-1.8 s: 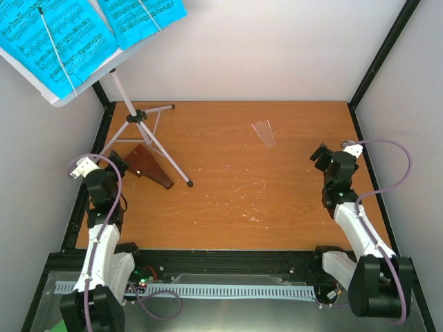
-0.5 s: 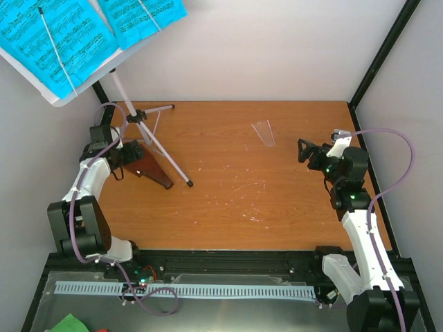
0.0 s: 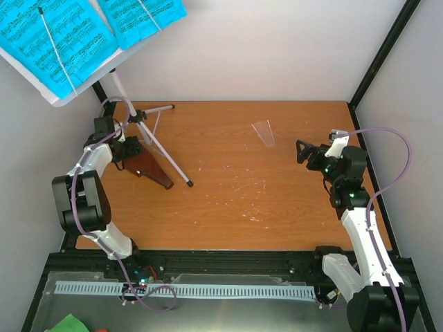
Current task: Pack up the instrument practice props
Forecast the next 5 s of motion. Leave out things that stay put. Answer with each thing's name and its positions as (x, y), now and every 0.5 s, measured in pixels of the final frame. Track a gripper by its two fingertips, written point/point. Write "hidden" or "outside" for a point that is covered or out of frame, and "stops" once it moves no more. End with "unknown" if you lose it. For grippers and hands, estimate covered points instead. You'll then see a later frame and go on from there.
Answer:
brown metronome: (145, 165) (147, 165) (150, 169) (153, 172) (155, 175) (168, 186) (190, 198) (199, 203) stops
robot's left gripper: (125, 153)/(141, 147) (130, 156)/(145, 150) (134, 171)/(148, 163) (132, 162)/(148, 154) (138, 158)/(152, 151) (150, 175)/(162, 167) (179, 193)/(194, 186) (197, 166)/(217, 173) (221, 184)/(232, 200) (224, 195)/(233, 214) (220, 198)/(228, 219)
robot's right gripper: (298, 142)/(321, 145) (297, 143)/(320, 147) (295, 144)/(318, 148) (295, 144)/(317, 148) (294, 145)/(316, 149) (293, 146)/(315, 149) (293, 147)/(314, 150) (293, 147)/(314, 150) (294, 147)/(316, 149) (296, 148)/(319, 150) (304, 148)/(328, 151)

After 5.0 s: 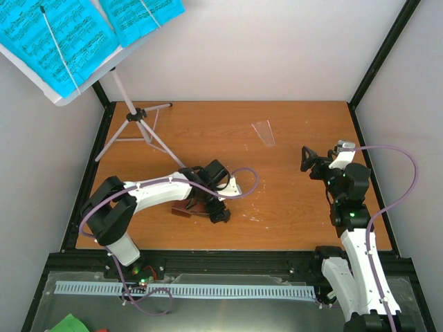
brown metronome: (197, 204) (194, 204) (192, 204) (192, 206) (199, 208) (209, 208) (213, 208) (213, 209) (233, 191) (250, 175) (246, 174)
robot's left gripper: (219, 198)/(228, 220) (216, 195)/(224, 218) (208, 186)/(219, 205) (212, 191)/(219, 204) (221, 183)/(227, 193) (231, 180)/(238, 191) (236, 183)/(242, 194) (238, 184)/(243, 196) (228, 157)/(246, 182) (184, 133)/(208, 144) (190, 155)/(210, 160)
robot's right gripper: (304, 148)/(329, 151) (306, 147)/(331, 151) (306, 147)/(331, 151) (306, 148)/(331, 152) (297, 145)/(319, 150) (253, 176)/(265, 178) (236, 189)/(245, 190) (236, 190)/(241, 190) (248, 175)/(256, 175) (253, 156)/(264, 156) (241, 156)/(253, 156)

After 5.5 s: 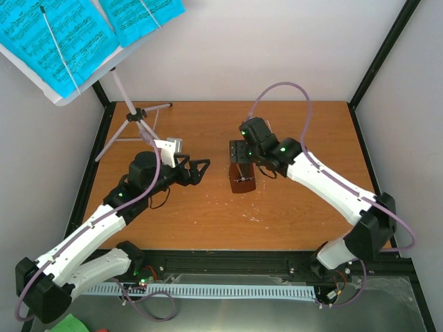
brown metronome: (242, 172) (242, 172) (242, 172) (236, 172) (230, 172) stops
robot's left gripper: (188, 156)/(209, 161) (156, 129)/(179, 131) (124, 144)/(152, 143) (122, 142)/(151, 143) (123, 142)/(151, 143) (125, 141)/(153, 143) (126, 141)/(154, 144) (128, 142)/(155, 144) (128, 142)/(155, 144) (135, 142)/(161, 146) (158, 145)/(178, 153)
robot's right gripper: (231, 149)/(256, 148) (267, 162)/(292, 167) (260, 177)/(271, 179) (240, 181)/(248, 181) (239, 182)/(253, 180) (232, 165)/(250, 151) (219, 166)/(234, 150) (219, 165)/(233, 151) (220, 163)/(232, 150) (221, 162)/(232, 150) (221, 165)/(230, 155)

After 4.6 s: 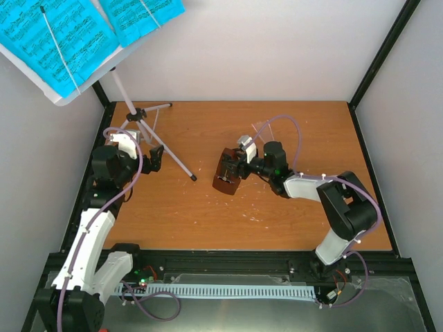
robot's left gripper: (137, 143)/(163, 147) (168, 148)/(185, 155) (203, 135)/(213, 139) (221, 139)/(226, 141) (226, 144)/(230, 145) (226, 144)/(230, 145) (223, 145)/(230, 147) (214, 149)/(224, 160) (221, 149)/(231, 161) (225, 148)/(232, 157) (226, 149)/(231, 156)
robot's right gripper: (221, 163)/(232, 151) (221, 164)/(230, 154) (221, 163)/(230, 153) (222, 162)/(230, 152) (222, 160)/(230, 150) (220, 159)/(230, 148) (221, 160)/(235, 145) (245, 155)/(262, 141) (254, 167)/(272, 155) (254, 170)/(271, 158) (254, 171)/(271, 160)

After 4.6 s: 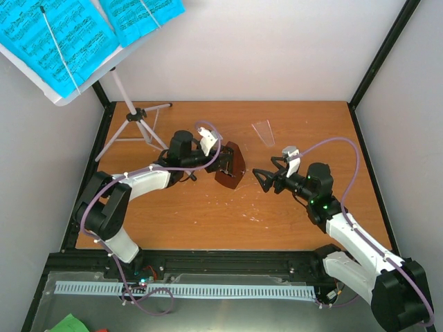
brown metronome: (230, 166) (231, 166) (232, 166) (232, 166) (228, 165) (226, 175) stops
robot's left gripper: (225, 148)/(232, 157) (226, 149)/(232, 156) (223, 153)/(235, 164) (220, 166)/(233, 174) (217, 171)/(228, 179) (214, 181)/(226, 189) (192, 146)/(209, 151) (159, 130)/(184, 139) (156, 134)/(182, 143) stops
robot's right gripper: (254, 170)/(271, 159) (254, 170)/(272, 159) (253, 163)/(270, 163) (245, 164)/(257, 166) (238, 167)/(248, 166) (237, 183)/(248, 181) (265, 144)/(280, 145) (270, 139)/(281, 139) (269, 140)/(278, 140) (271, 138)/(275, 138) (276, 141)/(276, 141)

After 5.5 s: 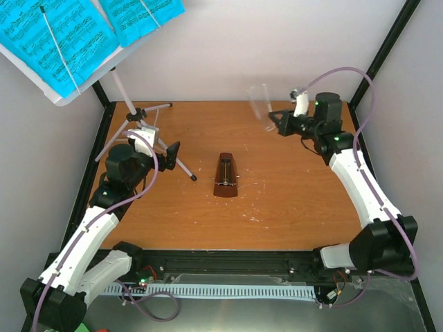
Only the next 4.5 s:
clear plastic metronome cover: (261, 107) (222, 168) (221, 195) (221, 208) (223, 214) (226, 218) (226, 220) (228, 214) (234, 198) (236, 171)
robot's left gripper: (152, 134)/(179, 143) (173, 145)/(189, 158) (198, 177)/(202, 183) (209, 195)/(211, 199) (210, 200)/(212, 205) (214, 208)/(215, 211) (216, 212)/(216, 213) (216, 215)/(216, 215) (221, 207)/(221, 208) (229, 166)/(229, 167)
robot's right gripper: (269, 115)/(270, 115) (233, 172)/(234, 171) (231, 200)/(231, 200) (228, 213)/(229, 213) (231, 217)/(231, 217) (233, 220)/(233, 220) (232, 221)/(233, 221) (232, 220)/(232, 220) (238, 197)/(246, 194) (257, 160)/(267, 157)

